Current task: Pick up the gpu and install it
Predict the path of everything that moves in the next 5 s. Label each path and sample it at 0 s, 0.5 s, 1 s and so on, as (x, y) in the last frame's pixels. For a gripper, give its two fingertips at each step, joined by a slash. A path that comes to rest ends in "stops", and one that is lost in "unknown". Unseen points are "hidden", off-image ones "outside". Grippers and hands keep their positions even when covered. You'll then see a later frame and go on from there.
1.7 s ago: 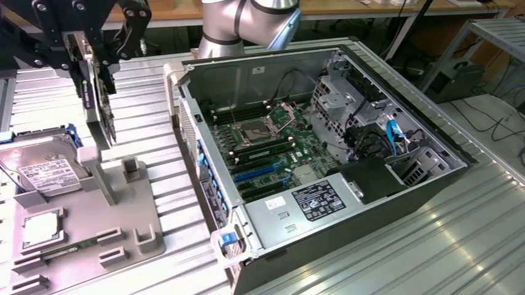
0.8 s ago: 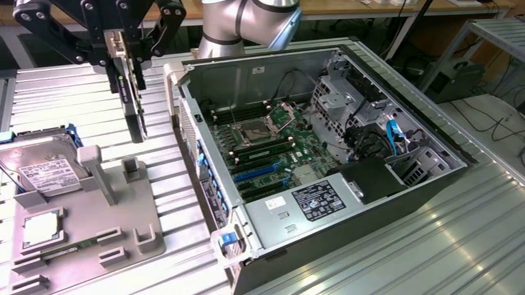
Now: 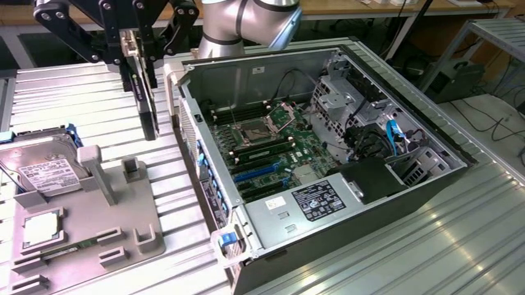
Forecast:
graphics card: (142, 91) (151, 90) (161, 89) (171, 88) (180, 86) (188, 86) (196, 85) (206, 83) (214, 82) (223, 82) (231, 81)
gripper: (149, 84)/(130, 87) (156, 84)/(137, 86) (165, 82)/(147, 85) (174, 81)/(156, 83) (182, 80)/(165, 82) (192, 79)/(175, 81) (200, 77)/(184, 80) (208, 77)/(192, 79) (215, 76)/(199, 78) (223, 75)/(207, 77) (231, 74)/(216, 76)

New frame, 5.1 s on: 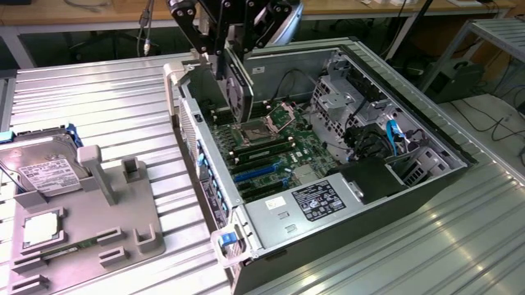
graphics card: (233, 80) (241, 79) (248, 78) (254, 78) (260, 77) (265, 76) (270, 76) (275, 75) (281, 74) (285, 73) (290, 73)
gripper: (233, 74)/(218, 76) (239, 73)/(225, 75) (247, 72)/(232, 74) (254, 71)/(240, 73) (259, 71)/(245, 73) (265, 70)/(251, 72) (270, 70)/(256, 72) (274, 70)/(260, 72) (279, 69)/(266, 71) (285, 69)/(272, 71) (289, 68)/(277, 70)

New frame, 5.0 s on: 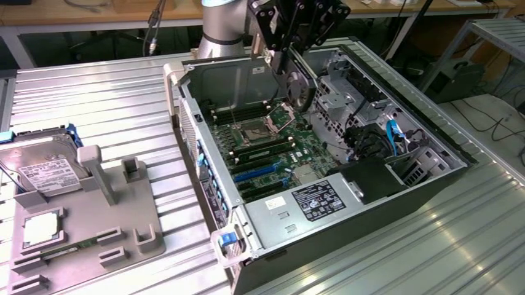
graphics card: (290, 73) (295, 72) (300, 71) (306, 70) (311, 70) (316, 70) stops
gripper: (289, 68)/(277, 70) (295, 68)/(282, 69) (300, 67)/(288, 69) (306, 66)/(294, 68) (311, 65)/(300, 67) (317, 65)/(306, 66) stops

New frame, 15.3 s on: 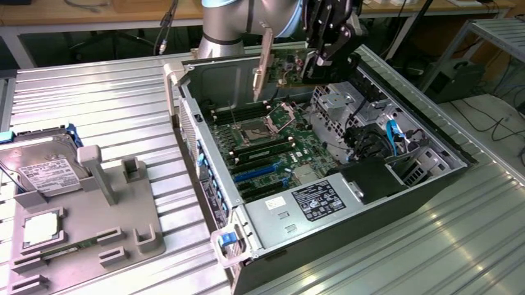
graphics card: (308, 66) (308, 68) (307, 70) (307, 72) (306, 76) (304, 80) (301, 85) (299, 89) (296, 93) (294, 97) (292, 101)
gripper: (309, 67)/(314, 75) (308, 68)/(314, 76) (308, 70)/(314, 79) (308, 72)/(314, 80) (307, 76)/(313, 84) (304, 80)/(310, 88) (302, 85)/(308, 93) (297, 90)/(303, 98) (293, 94)/(299, 102) (293, 97)/(298, 105) (292, 100)/(298, 108)

